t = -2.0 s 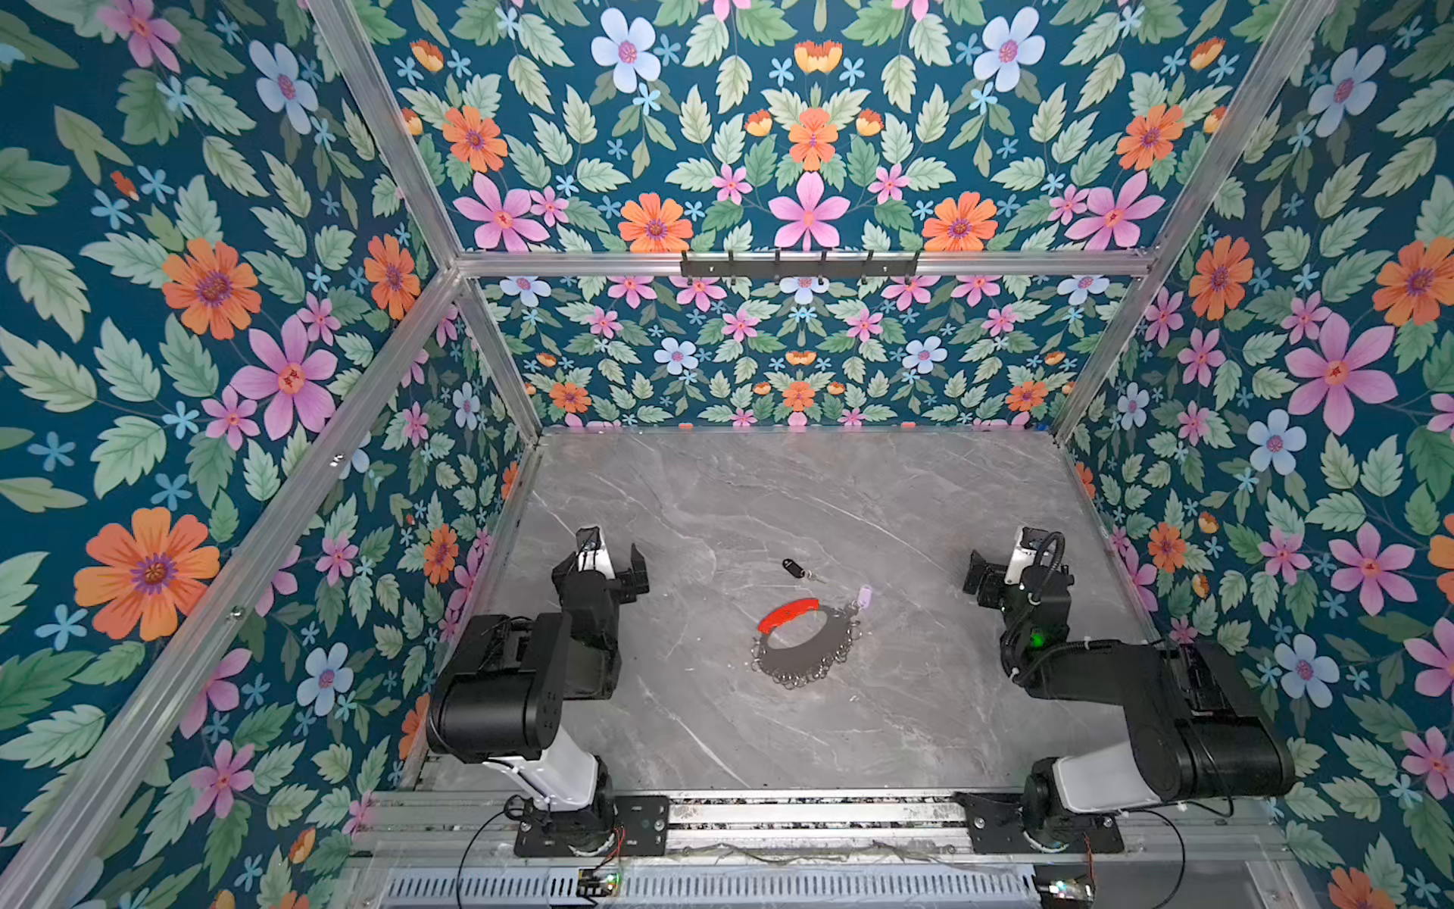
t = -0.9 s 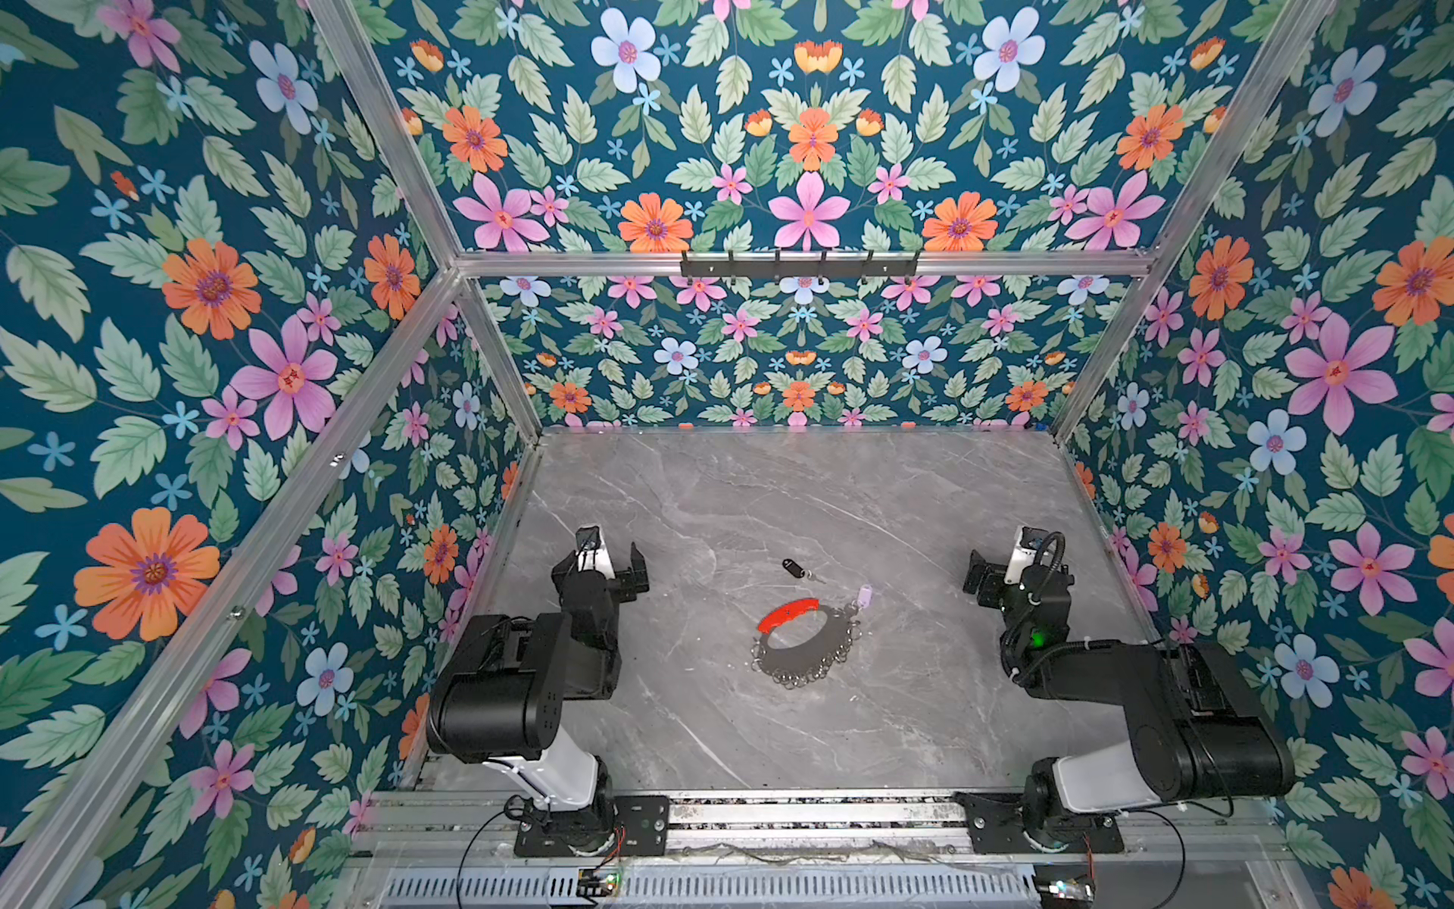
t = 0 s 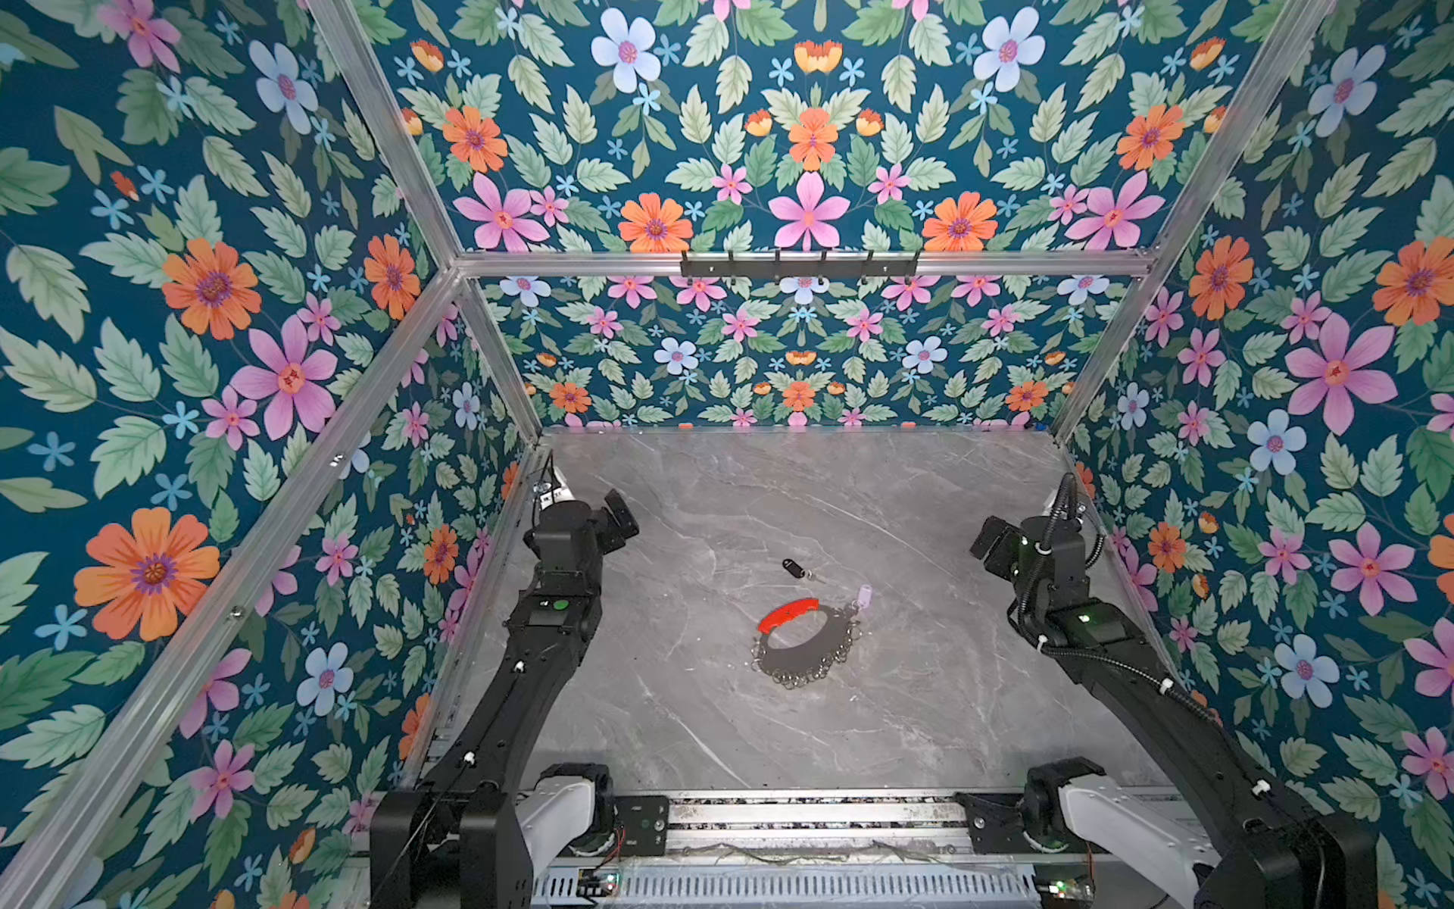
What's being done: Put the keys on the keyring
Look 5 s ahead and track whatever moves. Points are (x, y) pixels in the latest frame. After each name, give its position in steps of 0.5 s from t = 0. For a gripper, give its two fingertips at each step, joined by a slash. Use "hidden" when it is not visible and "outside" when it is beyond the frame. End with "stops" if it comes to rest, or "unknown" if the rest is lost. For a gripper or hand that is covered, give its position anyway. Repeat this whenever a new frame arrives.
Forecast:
metal keyring holder with red handle: (804, 643) (804, 643) (804, 643) (804, 643) (804, 643) (804, 643) (804, 641) (810, 630) (825, 602) (843, 571) (833, 543)
robot's left gripper: (560, 519)/(615, 496) (693, 525)/(740, 525) (806, 577)/(833, 604) (831, 594)/(843, 621) (830, 602)/(838, 625) (829, 602)/(835, 621) (833, 605)/(835, 611) (834, 584)/(834, 584) (844, 571)/(844, 571) (848, 532)/(848, 532) (844, 506)/(844, 506)
robot's right gripper: (988, 524)/(1043, 550) (966, 575)/(1015, 596) (964, 585)/(1006, 611) (961, 585)/(1000, 610) (961, 586)/(1000, 610) (960, 584)/(999, 609) (960, 583)/(999, 607) (968, 579)/(1000, 599) (930, 516)/(950, 524) (859, 531)/(867, 527) (855, 515)/(859, 512)

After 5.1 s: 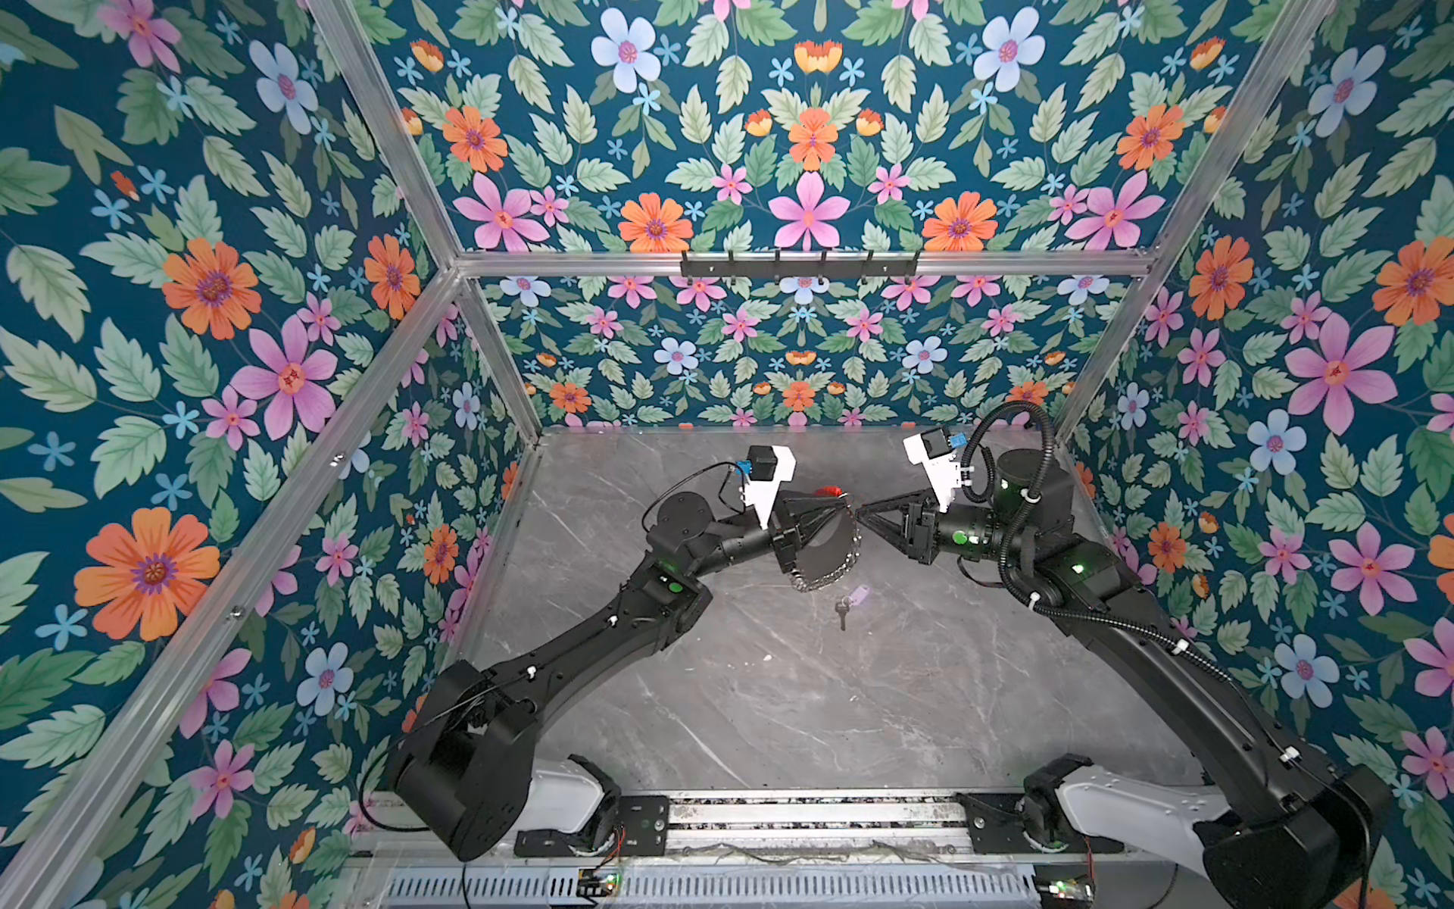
metal keyring holder with red handle: (822, 539) (845, 525) (861, 520) (857, 534) (834, 532) (841, 520) (847, 513) (837, 487) (832, 500) stops
robot's left gripper: (845, 502)/(845, 502) (849, 493)/(849, 493) (851, 491)/(851, 491) (852, 492)/(852, 492) (852, 492)/(852, 492) (852, 488)/(852, 488) (814, 474)/(821, 483) (804, 452)/(813, 462) (815, 446)/(822, 457) (824, 441)/(828, 449) (831, 447)/(831, 449)
robot's right gripper: (856, 513)/(861, 510) (854, 505)/(858, 501) (854, 496)/(855, 495) (864, 491)/(869, 487) (861, 493)/(862, 492) (855, 490)/(855, 490) (860, 485)/(860, 485) (851, 456)/(851, 456) stops

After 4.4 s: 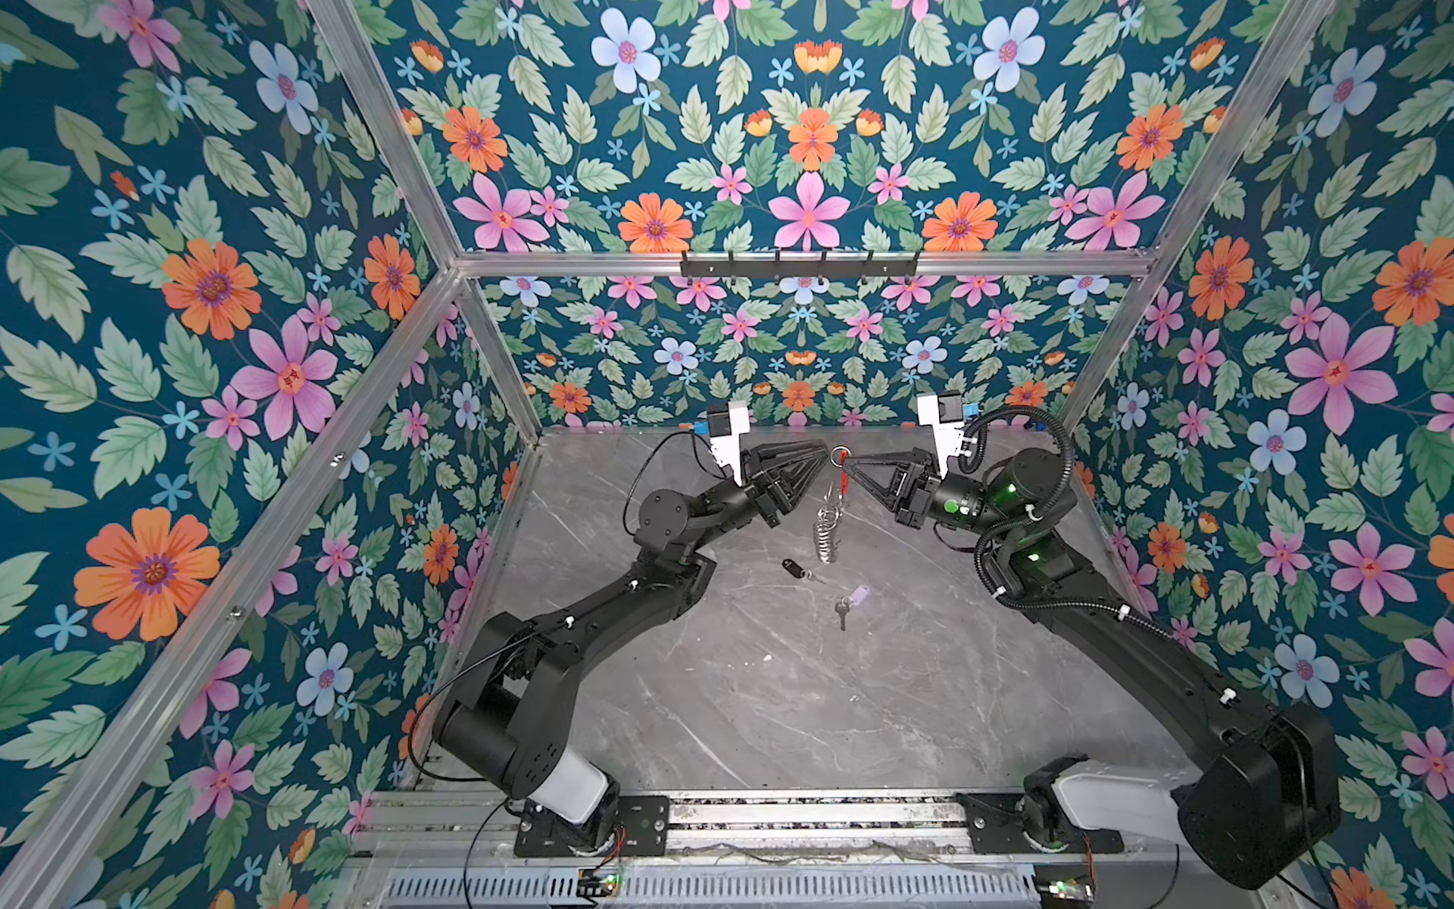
metal keyring holder with red handle: (832, 509) (834, 506) (837, 503) (832, 522) (836, 547) (836, 544) (820, 546) (820, 516) (818, 499) stops
robot's left gripper: (822, 443)/(826, 451) (829, 445)/(832, 450) (831, 451)/(831, 451) (840, 477)/(840, 477) (837, 499)/(837, 499) (838, 501)/(838, 501) (825, 488)/(831, 499) (786, 456)/(794, 463) (803, 448)/(808, 457) (815, 451)/(815, 451) (819, 457)/(819, 457)
robot's right gripper: (845, 461)/(845, 461) (845, 461)/(845, 461) (844, 462)/(844, 462) (859, 480)/(867, 472) (849, 512)/(854, 505) (839, 508)/(839, 507) (836, 508)/(836, 508) (837, 473)/(837, 473) (828, 455)/(828, 455) (821, 457)/(821, 457) (837, 472)/(843, 465)

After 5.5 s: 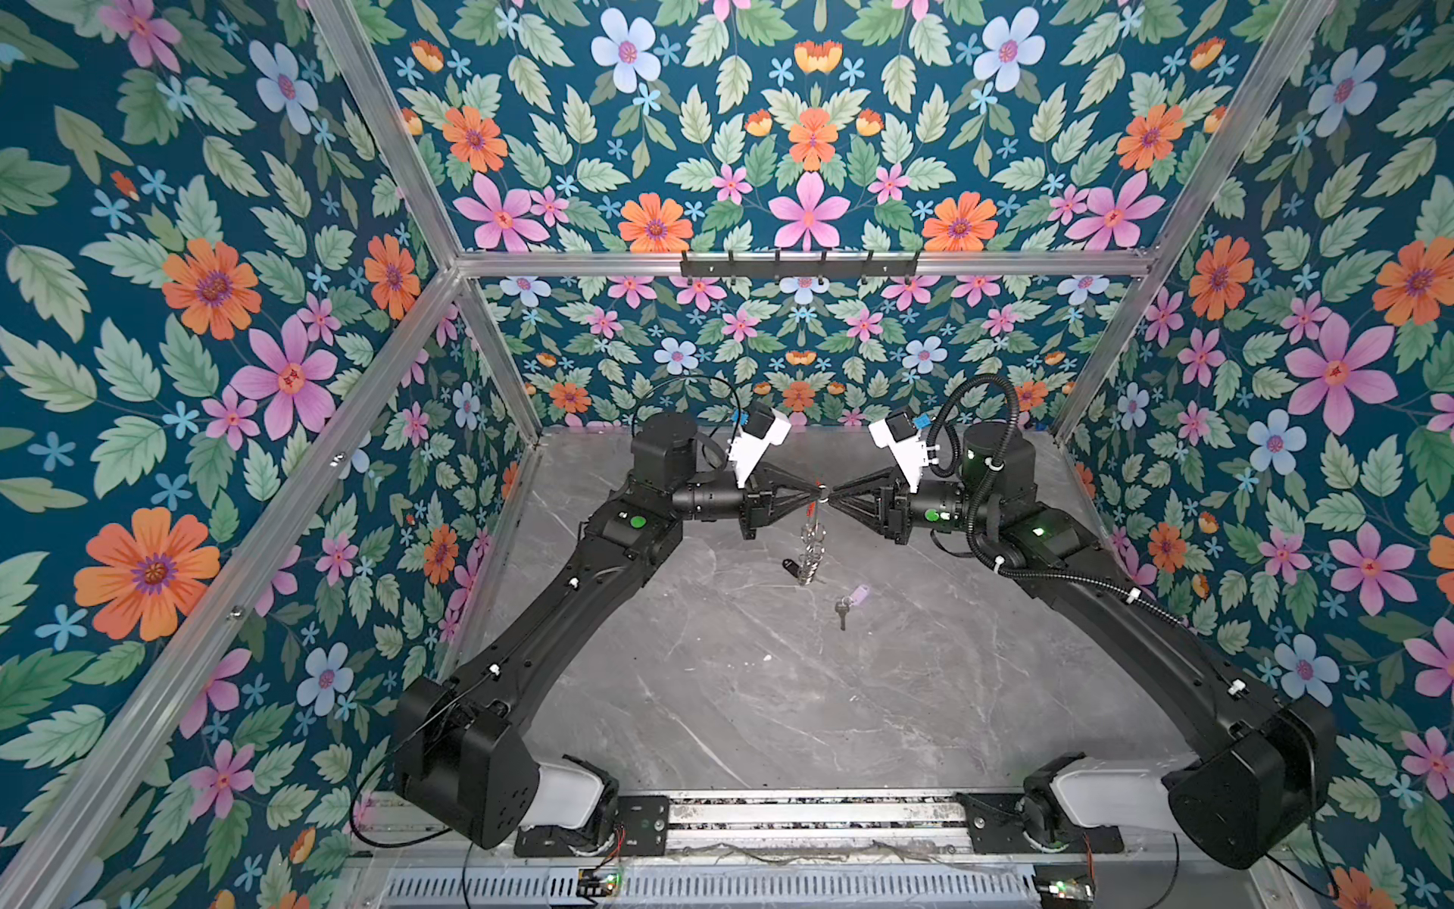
metal keyring holder with red handle: (811, 541) (810, 523) (809, 506) (809, 494) (811, 487) (793, 504) (793, 500) (804, 518) (803, 518) (800, 539) (795, 539)
robot's left gripper: (821, 492)/(821, 492) (822, 495)/(822, 495) (776, 471)/(784, 479) (794, 451)/(800, 459) (804, 449)/(806, 454) (806, 451)/(808, 455) (804, 456)/(805, 457) (805, 457)/(806, 459) (811, 462)/(811, 462) (810, 489)/(810, 489) (810, 489)/(810, 489)
robot's right gripper: (830, 498)/(833, 492) (824, 499)/(824, 499) (823, 488)/(823, 488) (822, 456)/(822, 456) (814, 453)/(814, 453) (808, 467)/(808, 467) (811, 469)/(811, 469) (808, 471)/(808, 471) (821, 478)/(825, 470) (812, 496)/(814, 492) (805, 498)/(805, 498)

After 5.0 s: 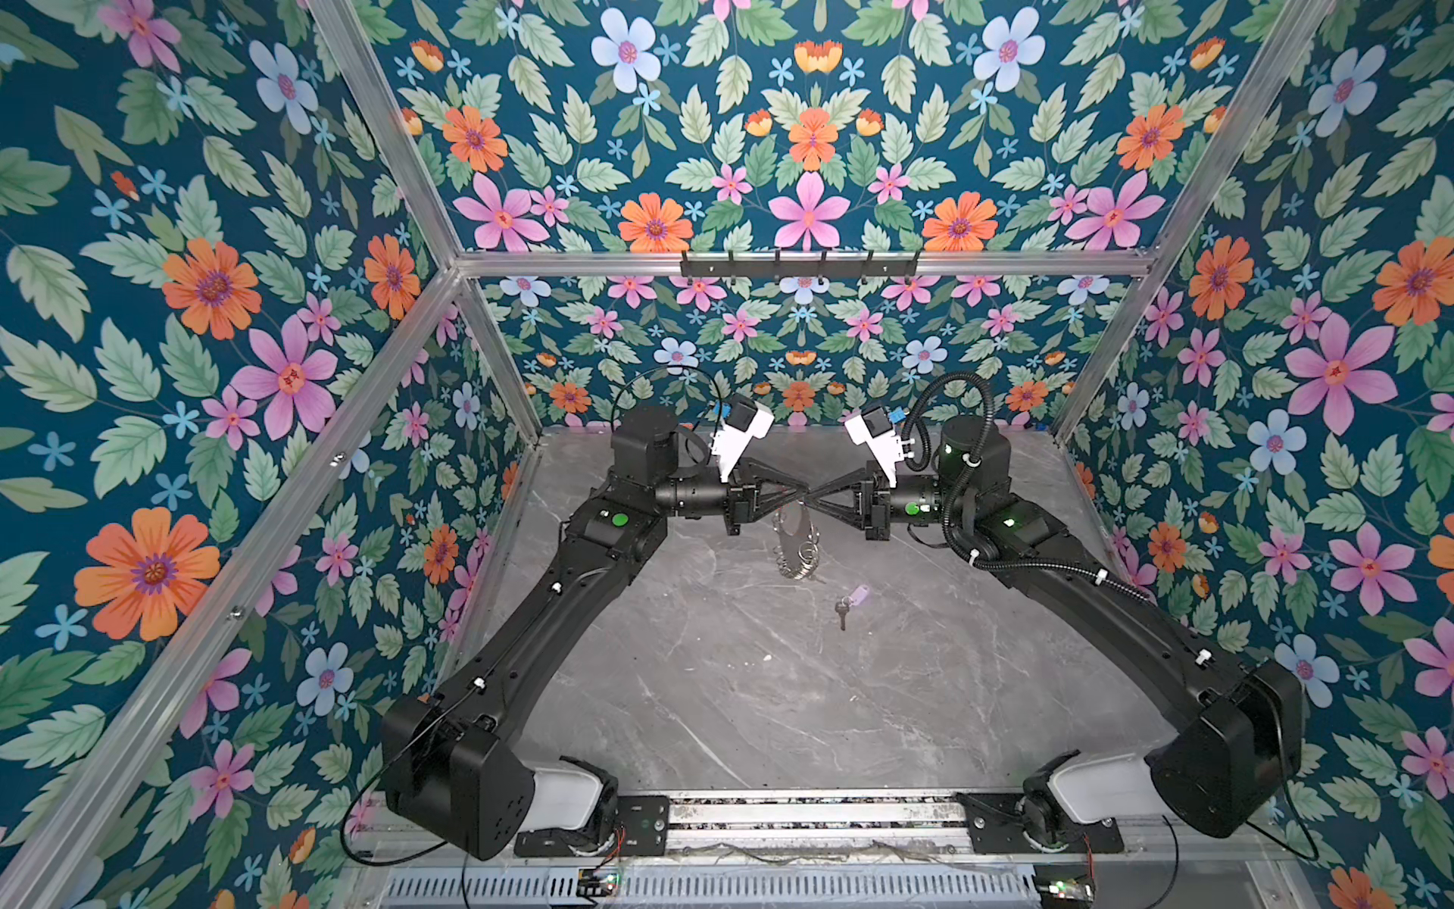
metal keyring holder with red handle: (795, 539) (807, 509) (793, 511) (789, 511) (772, 525) (762, 559) (761, 580) stops
robot's left gripper: (810, 489)/(810, 489) (774, 474)/(780, 481) (783, 465)/(787, 470) (787, 467)/(787, 467) (774, 483)/(774, 483) (757, 533)/(757, 533) (755, 552)/(755, 552) stops
robot's right gripper: (805, 498)/(805, 498) (806, 477)/(806, 477) (798, 470)/(798, 470) (792, 471)/(792, 471) (823, 486)/(836, 476) (854, 567)/(875, 563) (845, 591)/(867, 588) stops

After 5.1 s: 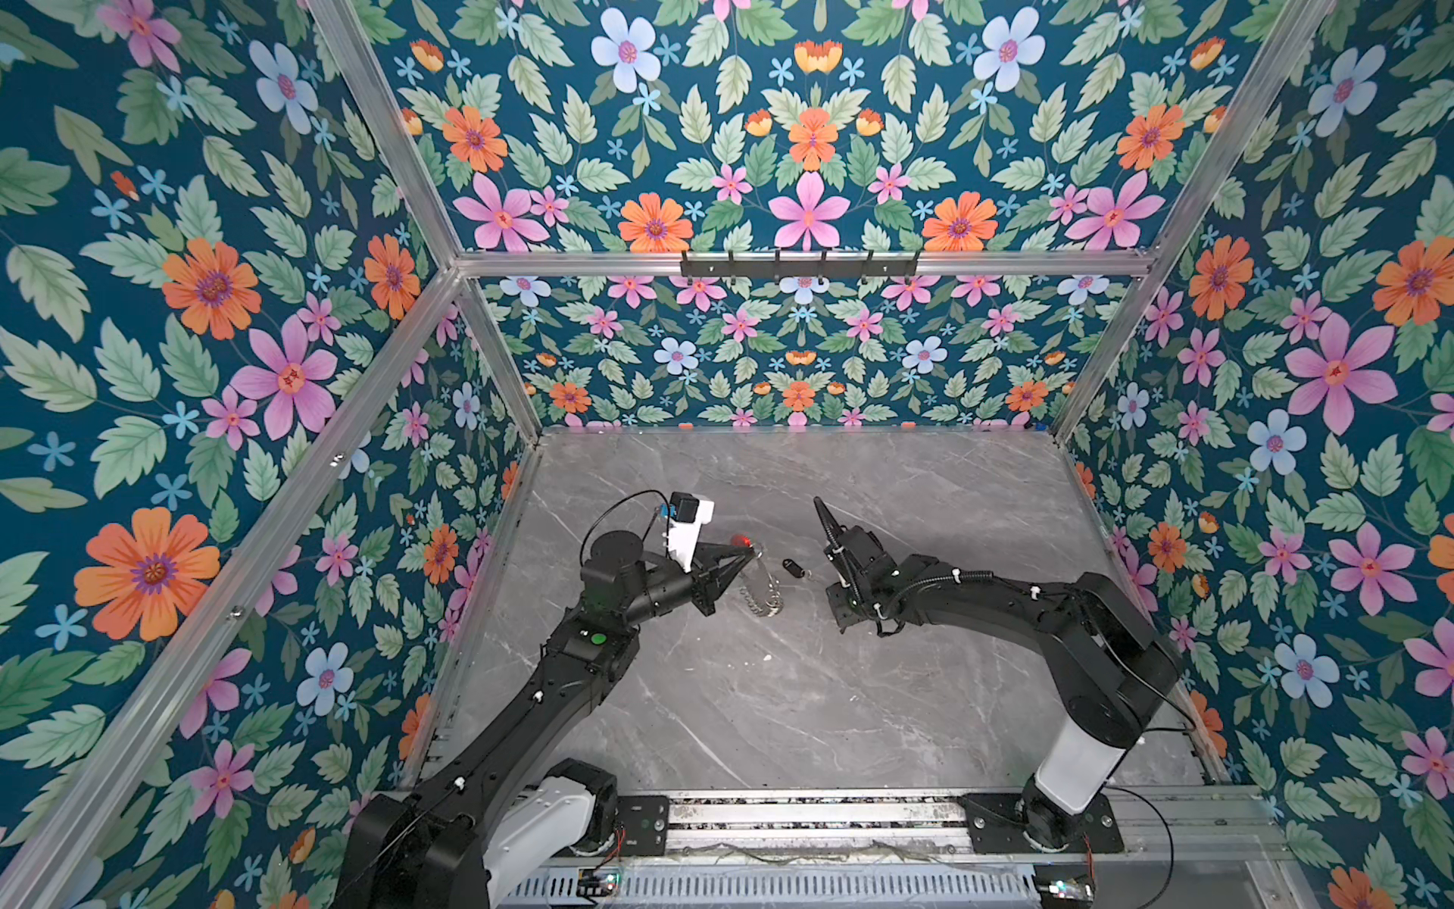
metal keyring holder with red handle: (757, 575) (761, 578) (762, 575) (763, 574) (763, 573) (783, 549) (794, 541) stops
key with lilac tag: (850, 616) (850, 616) hidden hidden hidden (827, 541) (809, 519) (803, 510) (799, 508) (808, 498) (818, 493)
robot's left gripper: (754, 553)/(754, 553) (754, 551)/(754, 551) (755, 549)/(755, 549) (754, 549)/(754, 549) (757, 548)/(757, 548) (773, 512)/(773, 512) (788, 500)/(788, 500) stops
robot's right gripper: (842, 602)/(854, 598) (844, 604)/(854, 600) (846, 609)/(856, 605) (852, 607)/(854, 607) (862, 572)/(863, 571) (838, 528)/(839, 528) (807, 507)/(808, 507) (803, 501)/(803, 500) (799, 497)/(799, 497) (809, 488)/(810, 487) (830, 476)/(831, 476)

